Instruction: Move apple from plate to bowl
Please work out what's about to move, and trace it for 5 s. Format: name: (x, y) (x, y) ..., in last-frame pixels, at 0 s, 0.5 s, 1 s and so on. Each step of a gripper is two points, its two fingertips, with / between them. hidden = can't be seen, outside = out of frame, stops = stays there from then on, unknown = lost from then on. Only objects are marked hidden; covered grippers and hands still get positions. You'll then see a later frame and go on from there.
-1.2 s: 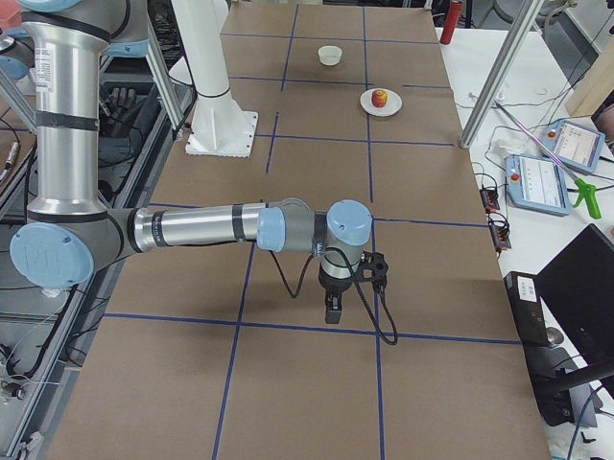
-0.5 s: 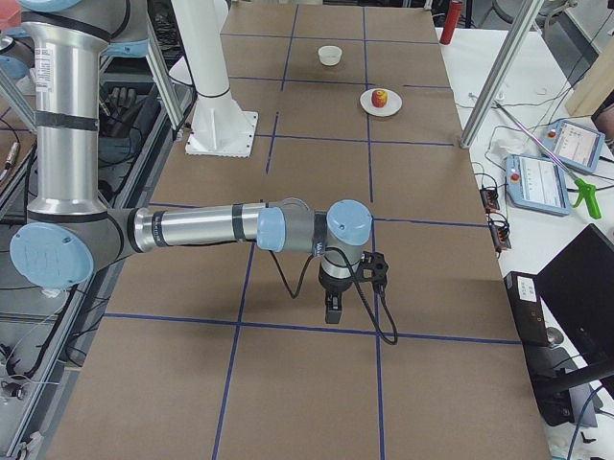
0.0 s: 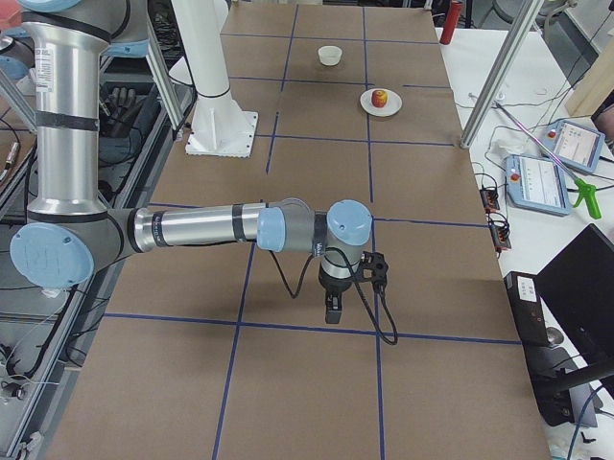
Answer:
red and yellow apple: (379, 98) (379, 98) (379, 98) (379, 98) (379, 98) (379, 97) (375, 87) (372, 76) (352, 60) (329, 44) (329, 48)
robot's left gripper: outside/(359, 3) (357, 31)/(356, 39) (364, 68)/(365, 77) (375, 85)/(377, 95) (377, 90)/(380, 99) (375, 96)/(378, 106) (375, 101)/(377, 110) (372, 85)/(373, 92) (344, 58)/(343, 66) (327, 48)/(325, 55) (327, 52)/(325, 59)

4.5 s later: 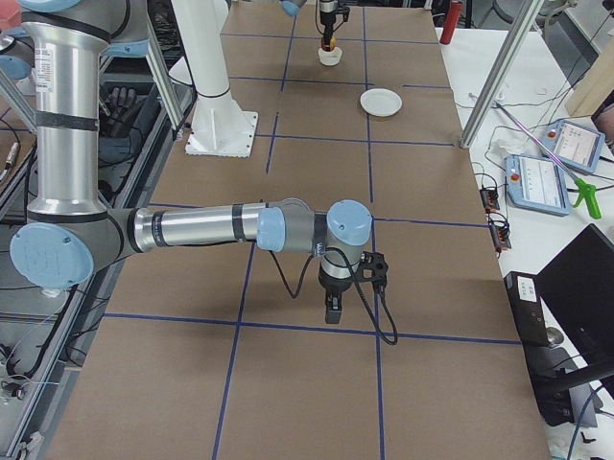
robot's left gripper: (327, 48)/(325, 55) (327, 52)/(326, 59) (328, 53)/(326, 60) (329, 52)/(327, 61) (337, 31)/(334, 40) outside stops

